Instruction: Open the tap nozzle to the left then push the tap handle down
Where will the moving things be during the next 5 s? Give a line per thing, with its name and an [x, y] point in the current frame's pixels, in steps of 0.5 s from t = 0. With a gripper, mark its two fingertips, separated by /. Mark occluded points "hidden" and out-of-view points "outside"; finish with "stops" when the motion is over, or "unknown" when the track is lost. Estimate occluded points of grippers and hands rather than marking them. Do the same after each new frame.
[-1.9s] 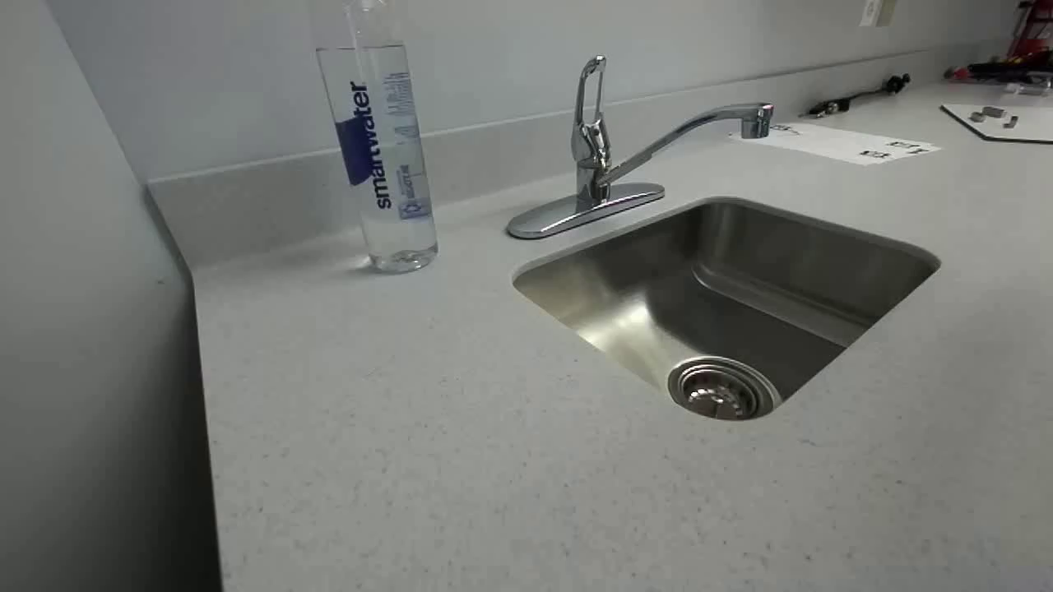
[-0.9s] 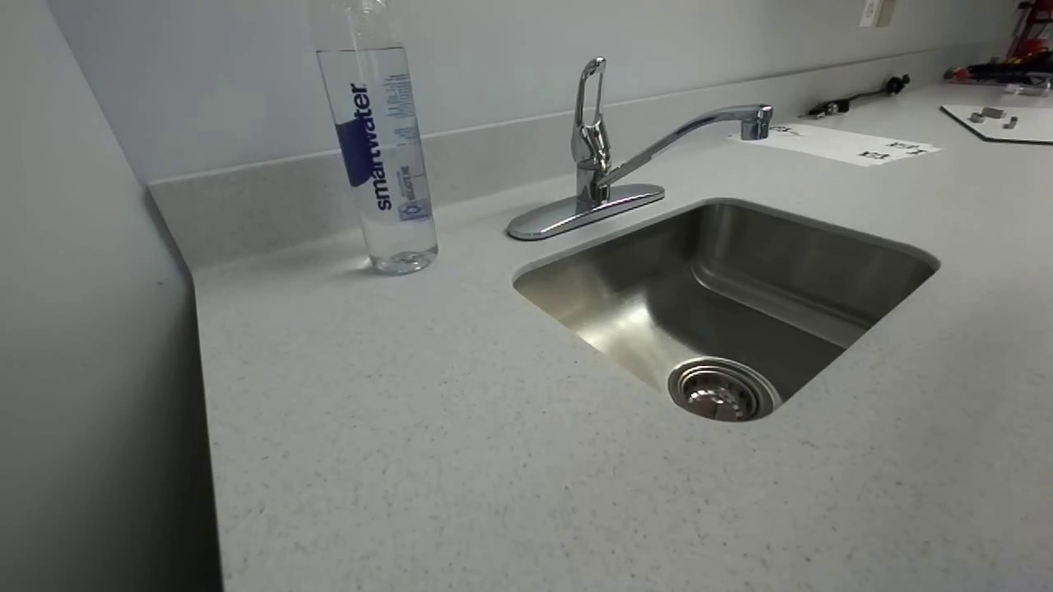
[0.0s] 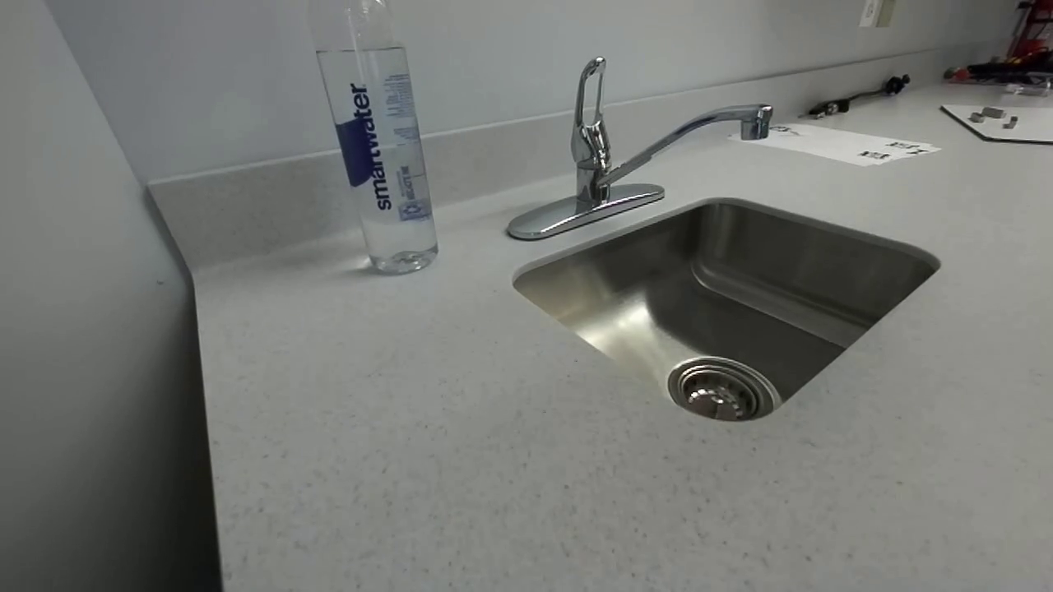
chrome tap nozzle: [691, 133] [691, 133] [691, 133] [691, 133] [691, 133] [691, 133] [690, 133] [683, 135] [656, 141] [621, 146] [578, 148]
gripper: outside outside outside outside [894, 61]/[850, 66] [828, 97]/[778, 106] [787, 120]/[734, 131] [774, 123]/[721, 135] [741, 129]/[687, 141] [705, 136]/[649, 150] [656, 140]/[599, 155]

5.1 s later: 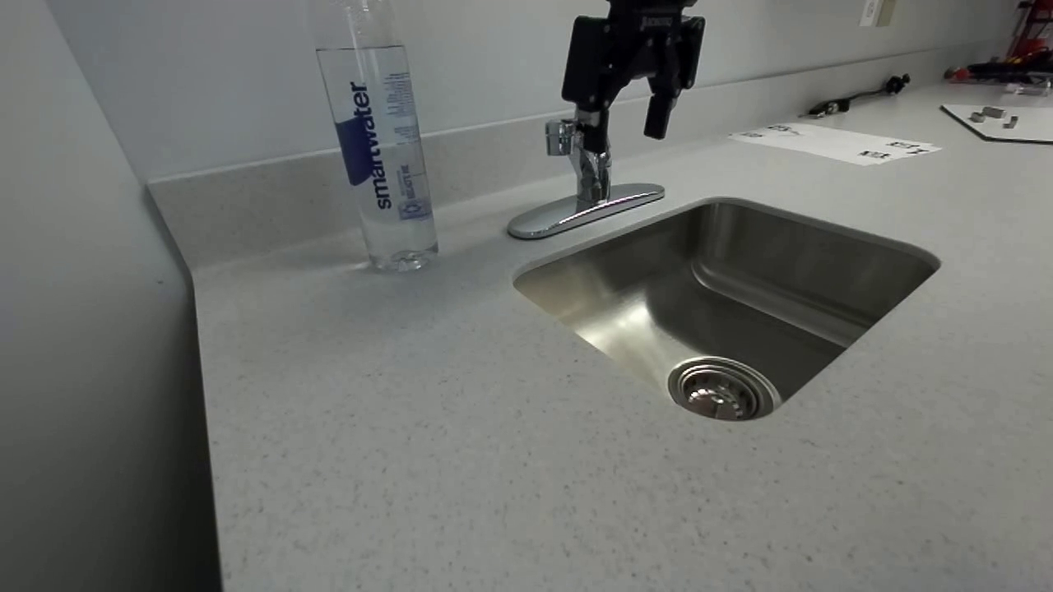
chrome tap nozzle: [573, 148] [545, 145] [533, 142] stops
gripper: [650, 138]/[593, 155] [616, 133]/[557, 154] [596, 129]/[536, 152] [590, 129]/[531, 155] [593, 135]/[535, 160] [606, 138]/[551, 164] [632, 128]/[580, 154] [640, 79]/[588, 97] [627, 4]/[570, 7] outside [610, 18]/[553, 18]

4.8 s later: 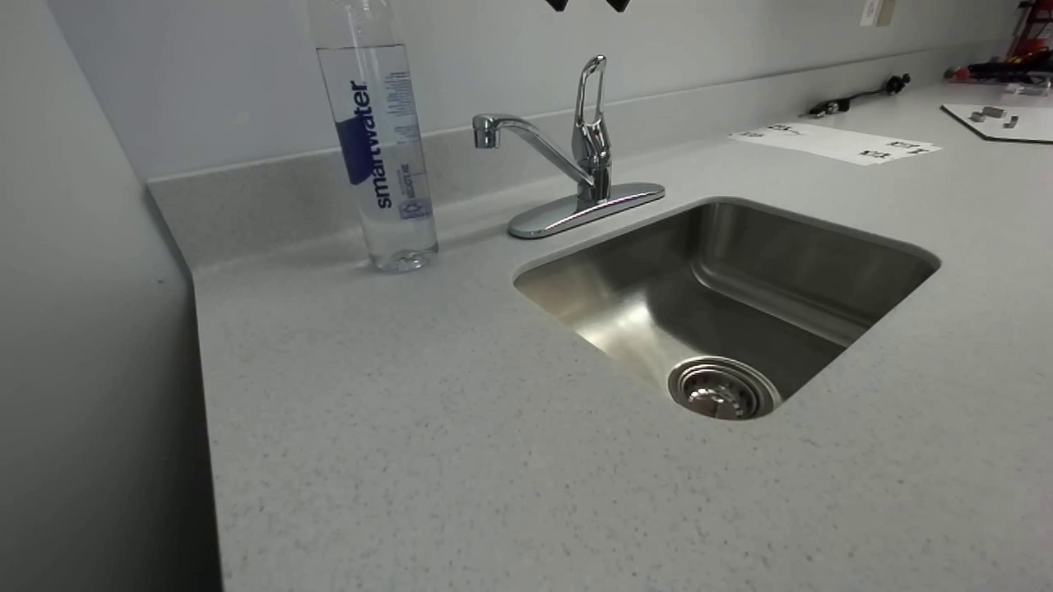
chrome tap handle: [591, 113] [591, 113] [591, 113] [591, 113] [591, 113] [592, 115] [598, 120] [610, 131] stops
gripper: [610, 7]/[553, 7] [610, 36]/[555, 39] [607, 56]/[553, 63] [595, 49]/[539, 53] [583, 38]/[525, 40] [584, 48]/[527, 52] [594, 76]/[538, 83] [633, 111]/[579, 119] [650, 101]/[599, 111] [673, 93]/[623, 100] [747, 22]/[699, 16]

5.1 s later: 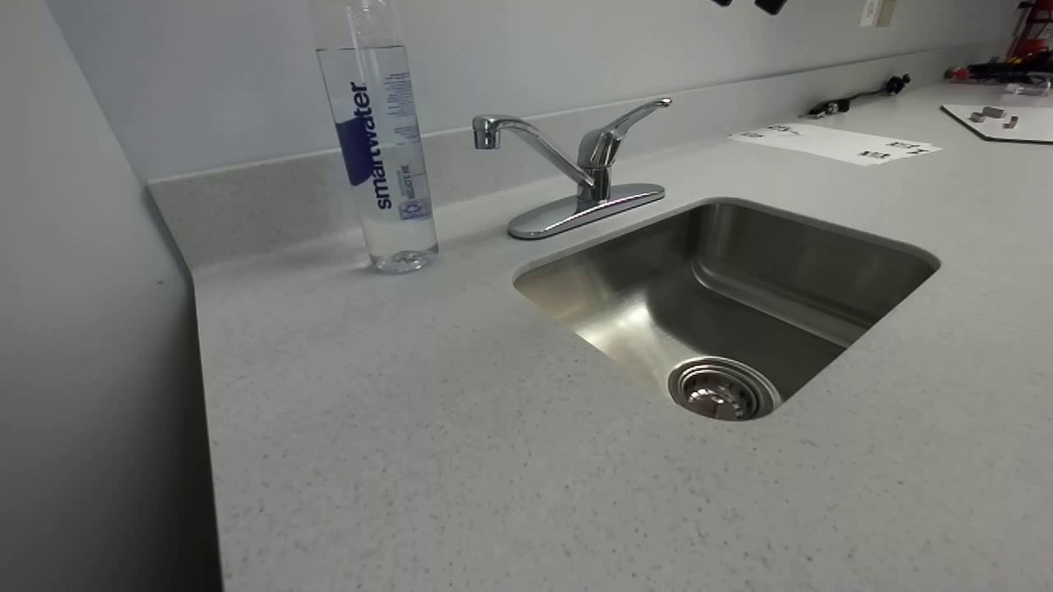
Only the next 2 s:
gripper: [762, 9]/[715, 1] outside outside stops

